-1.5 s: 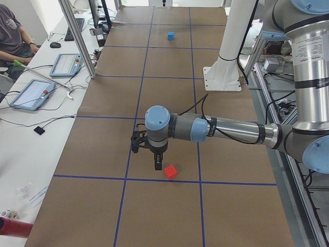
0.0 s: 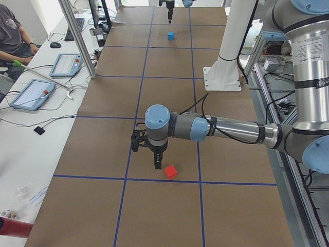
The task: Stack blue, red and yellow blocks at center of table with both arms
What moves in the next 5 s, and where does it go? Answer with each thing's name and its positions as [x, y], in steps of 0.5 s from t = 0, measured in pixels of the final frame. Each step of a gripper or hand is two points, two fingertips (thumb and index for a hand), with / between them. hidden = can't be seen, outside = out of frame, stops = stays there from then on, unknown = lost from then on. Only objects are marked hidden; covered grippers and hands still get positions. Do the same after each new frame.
blue block: [171, 36] [171, 36] [171, 36] [171, 36] [171, 36] [171, 36] [166, 38] [162, 47] [159, 57] [156, 68] [155, 73]
robot's left gripper: [158, 166]/[159, 149] [158, 166]/[159, 148] [157, 166]/[158, 148] [157, 165]/[158, 148] [157, 165]/[158, 148] [157, 165]/[158, 147] [156, 164]/[158, 146] [156, 158]/[158, 140] stops
robot's right gripper: [171, 25]/[172, 21] [172, 33]/[174, 29] [171, 35]/[173, 30] [172, 37]/[173, 32] [171, 39]/[172, 34] [171, 39]/[172, 36] [169, 40]/[170, 38] [159, 51]/[160, 47] [156, 66]/[157, 62] [155, 74]/[156, 70] [156, 77]/[157, 73]

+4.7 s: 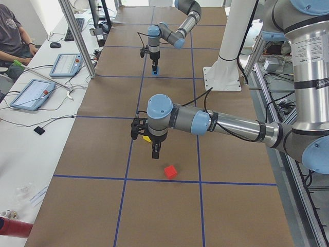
hand on the left: [32, 58]/[35, 60] [32, 58]/[35, 60] [32, 57]/[35, 59] [33, 55]/[35, 57] [34, 53]/[35, 56] [35, 51]/[36, 54] [34, 51]/[36, 55] stops
hand on the right: [32, 54]/[35, 55] [32, 54]/[35, 55] [32, 53]/[35, 55] [31, 48]/[34, 50] [26, 36]/[27, 38] [22, 23]/[20, 26] outside outside outside outside outside
robot's left gripper: [155, 156]/[158, 138] [155, 156]/[157, 138] [155, 156]/[157, 138] [155, 155]/[157, 138] [155, 155]/[157, 138] [155, 155]/[157, 137] [155, 155]/[157, 137] [155, 154]/[157, 137] [154, 154]/[157, 137] [154, 151]/[156, 134] [155, 141]/[157, 127]
robot's right gripper: [156, 75]/[156, 71] [156, 77]/[157, 73] [156, 78]/[157, 74] [156, 78]/[157, 74] [156, 78]/[157, 74] [156, 78]/[157, 74] [156, 78]/[157, 74] [156, 79]/[157, 74] [156, 79]/[157, 72] [157, 70]/[159, 64] [159, 54]/[160, 48]

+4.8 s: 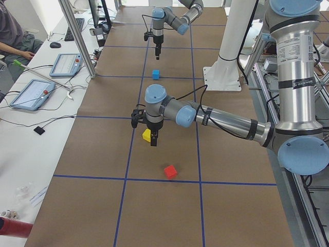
red block: [170, 172] [170, 172] [170, 172] [170, 172] [170, 172] [170, 172] [170, 172] [164, 136] [159, 99] [155, 77] [155, 70]
robot's left gripper: [154, 145]/[155, 130] [158, 140]/[160, 128] [170, 167]/[169, 152] [173, 177]/[168, 162] [173, 179]/[167, 165] [172, 179]/[166, 167] [171, 176]/[167, 168] [161, 138]/[158, 131] [158, 98]/[158, 91] [151, 78]/[151, 72] [153, 72]/[154, 67]
robot's right gripper: [158, 60]/[160, 55] [159, 48]/[160, 43] [159, 48]/[160, 42] [159, 48]/[160, 42] [159, 48]/[160, 42] [159, 47]/[160, 42] [159, 47]/[160, 42] [158, 46]/[159, 41] [157, 44]/[158, 38] [157, 39]/[158, 33] [157, 37]/[159, 32]

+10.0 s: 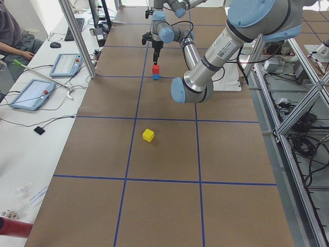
yellow block: [148, 135] [148, 135] [148, 135] [148, 135] [148, 135] [148, 135] [148, 135] [148, 135] [149, 119] [150, 100] [151, 85]
robot's left gripper: [156, 66]/[158, 59] [156, 88]/[160, 80] [152, 118]/[159, 109] [151, 132]/[158, 122] [150, 136]/[157, 126] [145, 137]/[153, 126] [143, 139]/[151, 129] [143, 141]/[150, 131] [144, 141]/[150, 132] [147, 119]/[151, 113] [152, 81]/[154, 75]
robot's right gripper: [157, 37]/[159, 32] [157, 37]/[158, 32] [157, 37]/[158, 31] [157, 37]/[158, 31] [157, 37]/[159, 32] [157, 37]/[159, 32] [157, 37]/[158, 32] [157, 37]/[158, 32] [157, 37]/[159, 32] [156, 34]/[158, 29] [157, 25]/[158, 20]

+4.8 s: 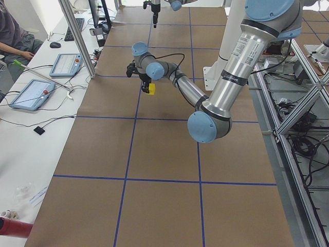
yellow block: [150, 89] [152, 78] [154, 67] [155, 62] stops
robot's left gripper: [148, 93]/[150, 87] [155, 66]/[157, 61] [154, 64]/[155, 60] [152, 66]/[153, 61] [152, 67]/[153, 63] stops
robot's right gripper: [156, 29]/[157, 24] [158, 20]/[159, 15] stops

